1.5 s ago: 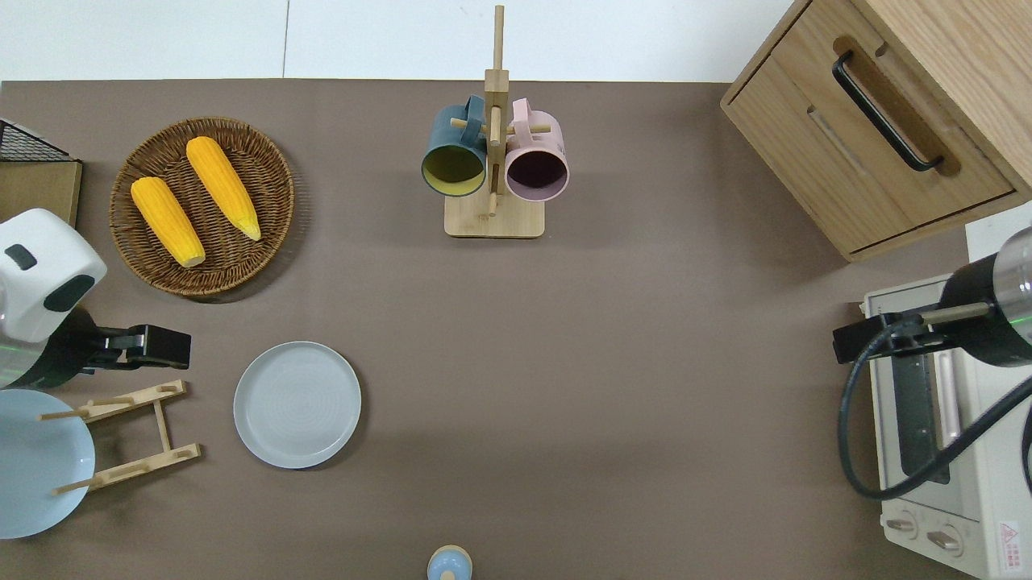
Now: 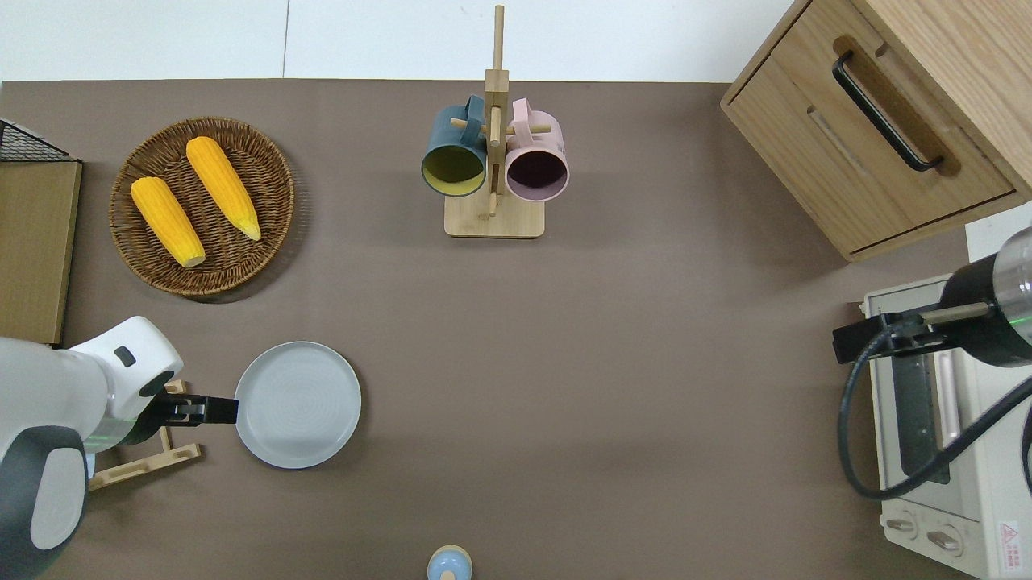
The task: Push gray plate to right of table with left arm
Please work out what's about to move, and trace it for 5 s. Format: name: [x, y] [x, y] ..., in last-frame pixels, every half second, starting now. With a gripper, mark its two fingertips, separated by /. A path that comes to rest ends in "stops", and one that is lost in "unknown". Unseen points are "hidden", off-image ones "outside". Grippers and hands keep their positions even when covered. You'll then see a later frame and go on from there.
gray plate: [297, 404] [297, 404] [297, 404] [297, 404] [297, 404] [301, 405] [307, 405] [314, 406] [346, 407] [391, 401] [433, 396]
robot's left gripper: [229, 414]/[160, 414] [245, 423]/[180, 422] [253, 425]/[191, 425] [260, 420]/[201, 421] [264, 416]/[208, 418] [251, 414]/[234, 415] [243, 412]/[242, 412] [258, 411]/[257, 411] [291, 412]/[291, 412] [334, 405]/[334, 405] [376, 401]/[376, 401]

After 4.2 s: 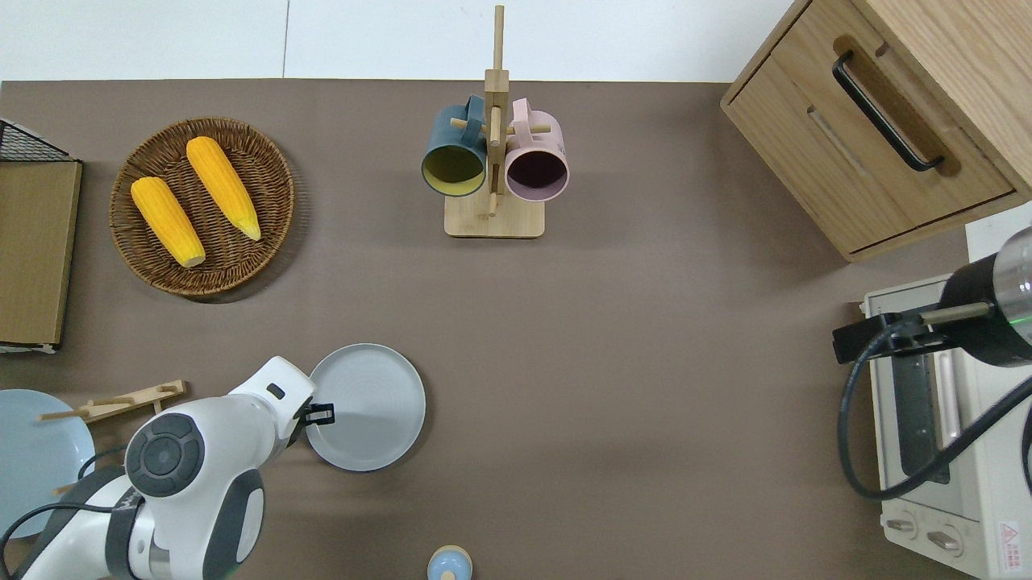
gray plate: [363, 406] [410, 397] [448, 395] [487, 394] [529, 392] [576, 393] [616, 394] [639, 393] stops
robot's left gripper: [310, 410]/[309, 410] [354, 403]/[354, 403] [390, 401]/[389, 401] [429, 402]/[428, 403] [470, 403]/[470, 403] [516, 408]/[515, 408] [563, 410]/[563, 410] [583, 412]/[582, 412] [588, 411]/[577, 414] [608, 403]/[557, 418] [607, 402]/[553, 417]

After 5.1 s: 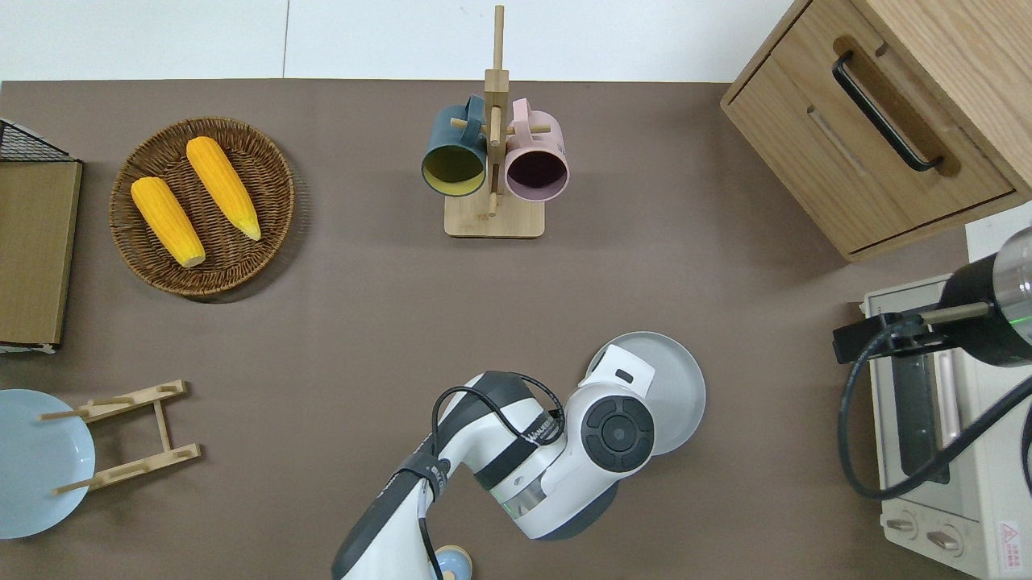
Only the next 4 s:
robot's left gripper: [606, 401]/[552, 415] [580, 389]/[523, 401] [524, 391]/[461, 400] [442, 392]/[373, 398] [354, 387]/[281, 390] [246, 392]/[168, 391] [174, 390]/[93, 386] [153, 377]/[67, 373] [152, 370]/[64, 369]

